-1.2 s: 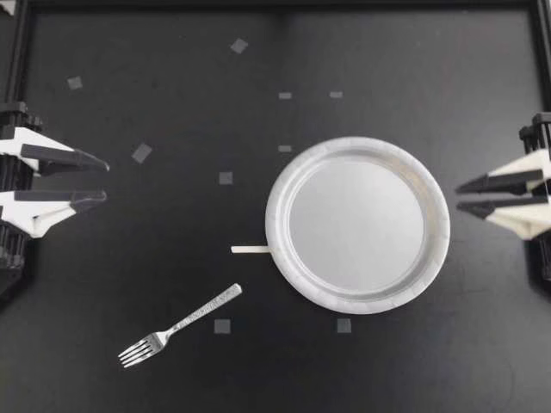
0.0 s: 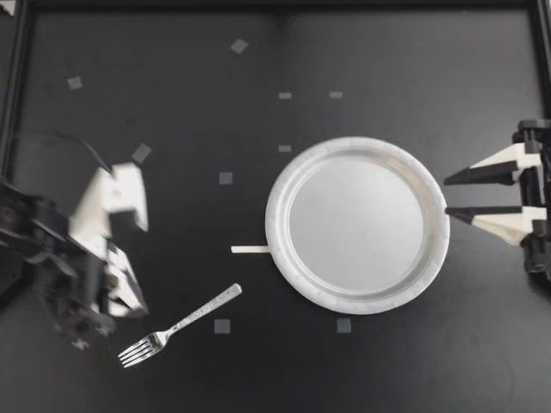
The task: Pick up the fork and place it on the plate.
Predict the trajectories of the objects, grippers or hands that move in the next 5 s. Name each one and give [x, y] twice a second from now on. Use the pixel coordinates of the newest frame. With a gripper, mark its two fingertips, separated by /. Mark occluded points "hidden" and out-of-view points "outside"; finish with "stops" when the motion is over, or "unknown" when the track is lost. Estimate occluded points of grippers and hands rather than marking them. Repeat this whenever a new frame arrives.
silver metal fork: [179, 326] [179, 326] [179, 326] [179, 326] [180, 325] [212, 281] [252, 227] [292, 220] [306, 227] stops
robot's left gripper: [138, 309]/[139, 312] [170, 312]/[179, 352] [163, 314]/[174, 347] [167, 313]/[179, 345] [172, 321]/[177, 334] [198, 328]/[198, 330] [271, 246]/[272, 246] [301, 236]/[300, 236] [300, 232]/[300, 231] stops
robot's right gripper: [453, 220]/[451, 172] [457, 221]/[455, 175] [457, 221]/[454, 175] [457, 221]/[455, 175] [460, 221]/[458, 174] [458, 223]/[455, 176] [414, 167]/[419, 130] [365, 134]/[368, 121] [333, 155]/[336, 143] [324, 163]/[327, 153] [314, 157]/[314, 154]

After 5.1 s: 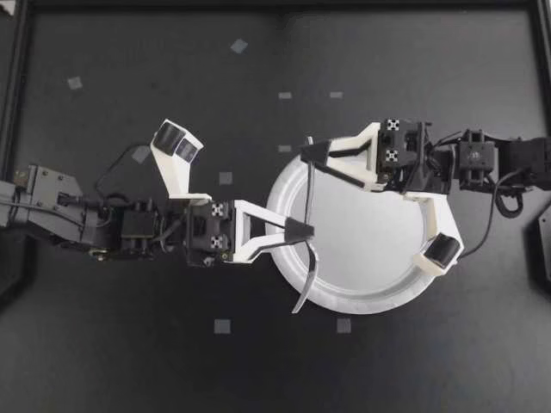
silver metal fork: [308, 226] [299, 215] [331, 213] [414, 221] [433, 221] [436, 229] [433, 231] [425, 229] [421, 228] stops
robot's left gripper: [304, 231]/[304, 231] [307, 247]/[309, 259] [227, 205]/[232, 259] [193, 209]/[199, 263] [218, 234]/[209, 301] [222, 244]/[208, 315] [219, 248]/[205, 318] [214, 250]/[199, 320] [213, 251]/[198, 320] [235, 223]/[223, 295] [239, 220]/[239, 222]
robot's right gripper: [313, 157]/[313, 155] [313, 157]/[313, 155] [359, 153]/[357, 147] [453, 207]/[451, 201] [484, 205]/[482, 199] [497, 226]/[495, 220] [485, 229]/[483, 223] [479, 224]/[477, 218] [483, 240]/[471, 200] [417, 181]/[414, 130] [397, 182]/[397, 180]

